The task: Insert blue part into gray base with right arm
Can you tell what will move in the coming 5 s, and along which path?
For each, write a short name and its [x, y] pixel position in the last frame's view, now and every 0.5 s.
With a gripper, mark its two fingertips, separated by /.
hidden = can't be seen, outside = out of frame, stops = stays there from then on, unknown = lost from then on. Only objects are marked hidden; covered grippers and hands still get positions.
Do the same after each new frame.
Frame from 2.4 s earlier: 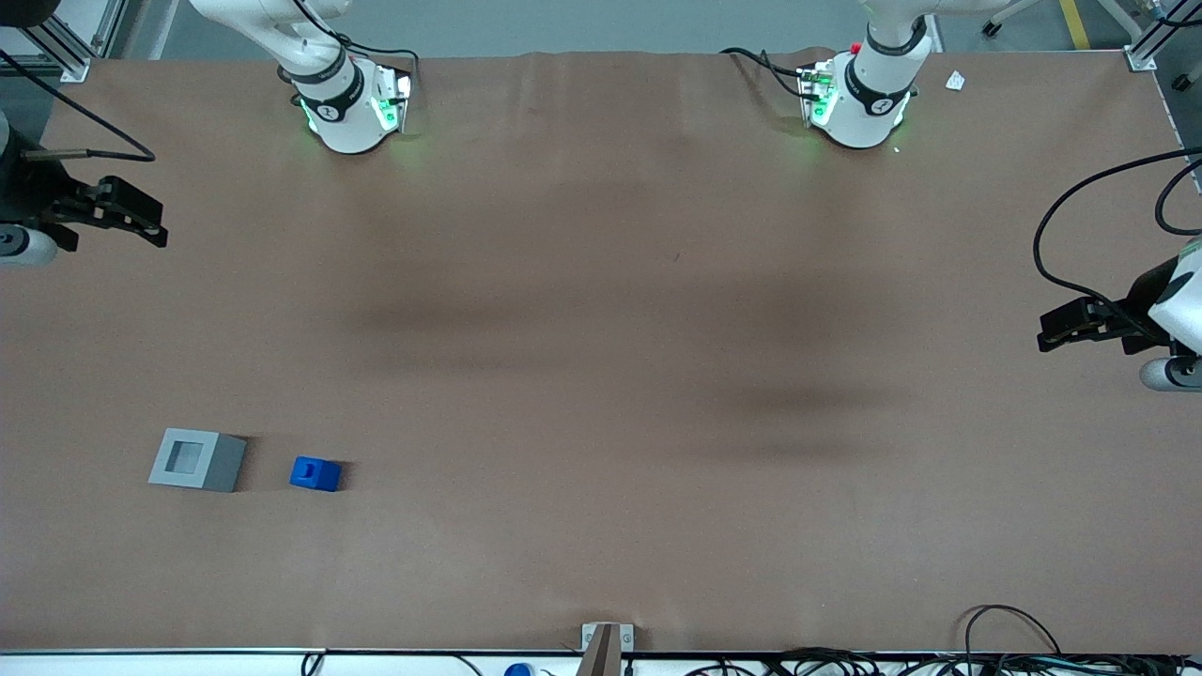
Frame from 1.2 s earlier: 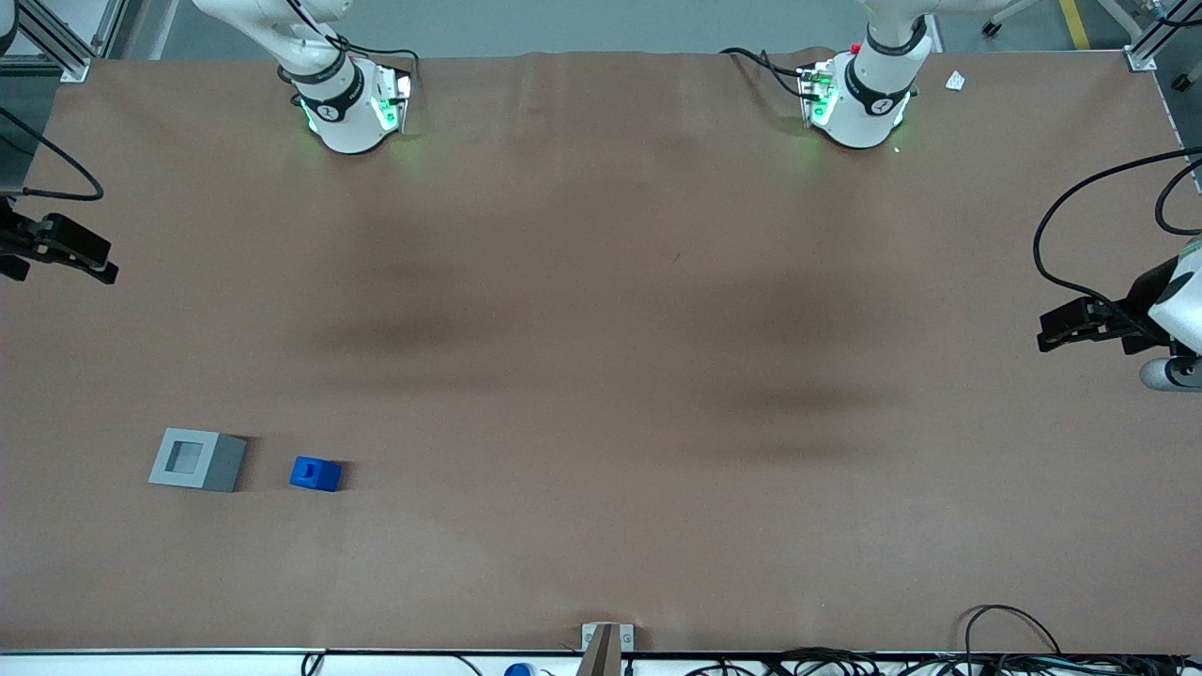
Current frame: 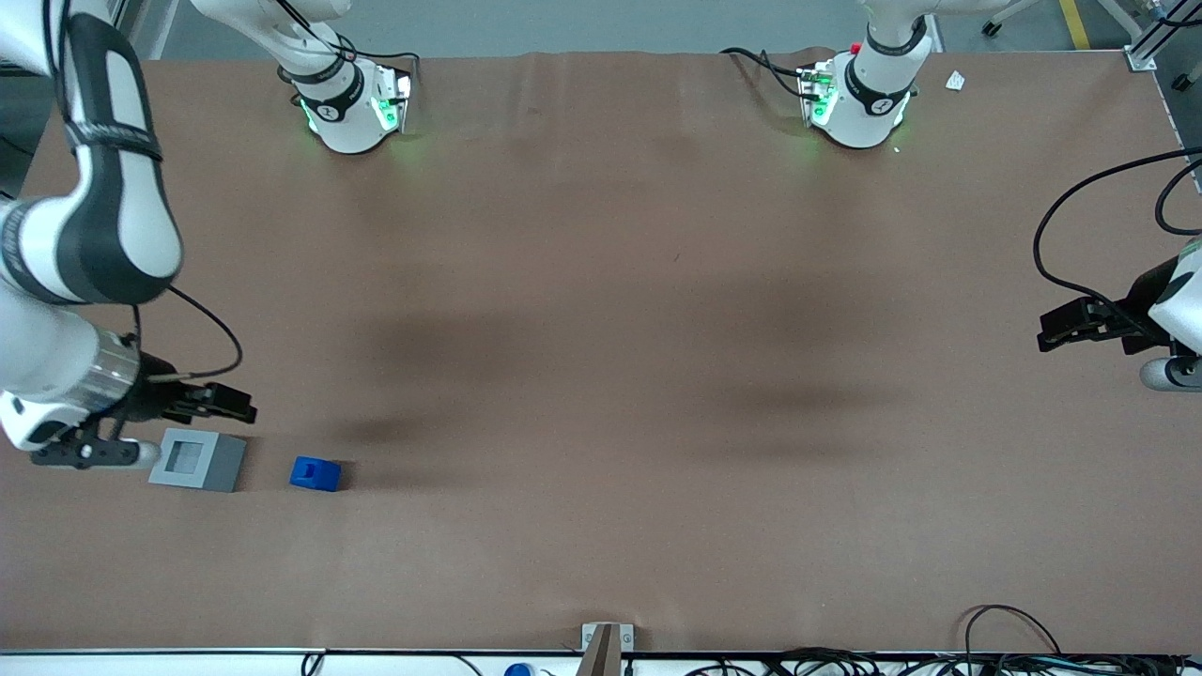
blue block: [316, 473] [316, 473] [316, 473] [316, 473] [316, 473] [316, 473] [297, 472] [234, 465] [156, 452] [169, 457] [173, 458]
gripper: [195, 417]/[253, 416] [256, 469]/[311, 468] [278, 472]/[329, 478] [290, 474]/[340, 478] [286, 475]/[332, 480] [292, 476]/[328, 480] [294, 478]/[321, 481] [199, 463]/[229, 467] [118, 453]/[148, 457] [141, 463]/[170, 467] [140, 462]/[170, 465]

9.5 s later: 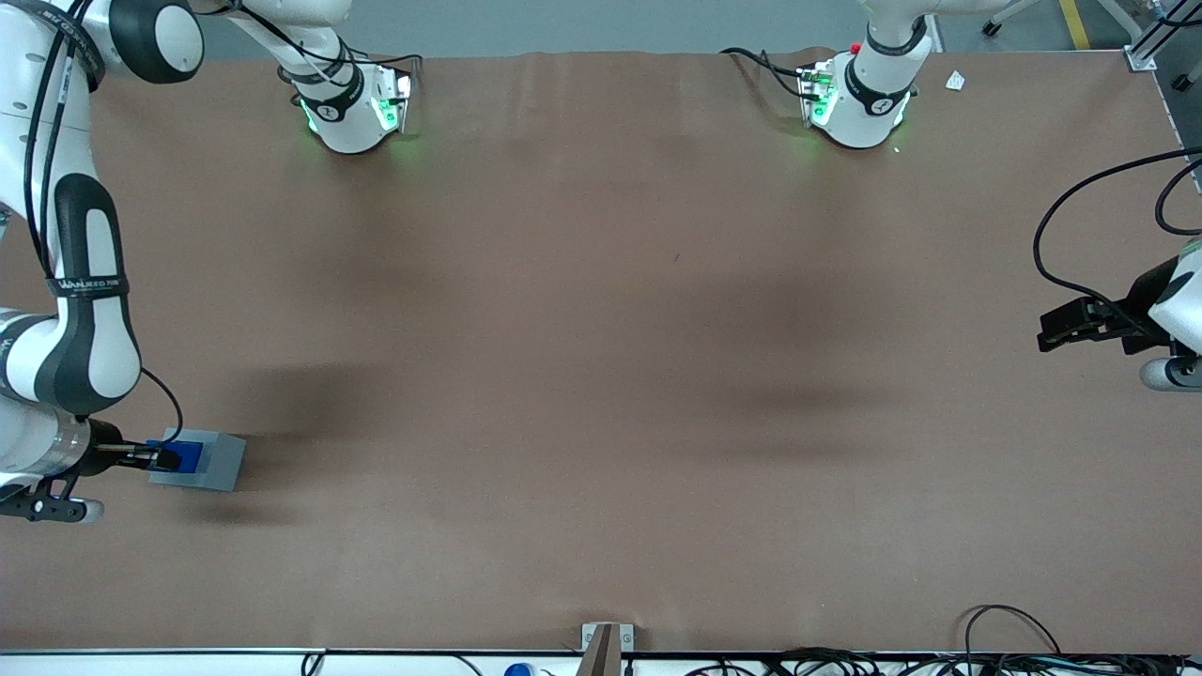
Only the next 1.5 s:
gripper: [151, 461]/[179, 464] [148, 460]/[195, 465] [135, 450]/[186, 456] [66, 375]/[125, 383]

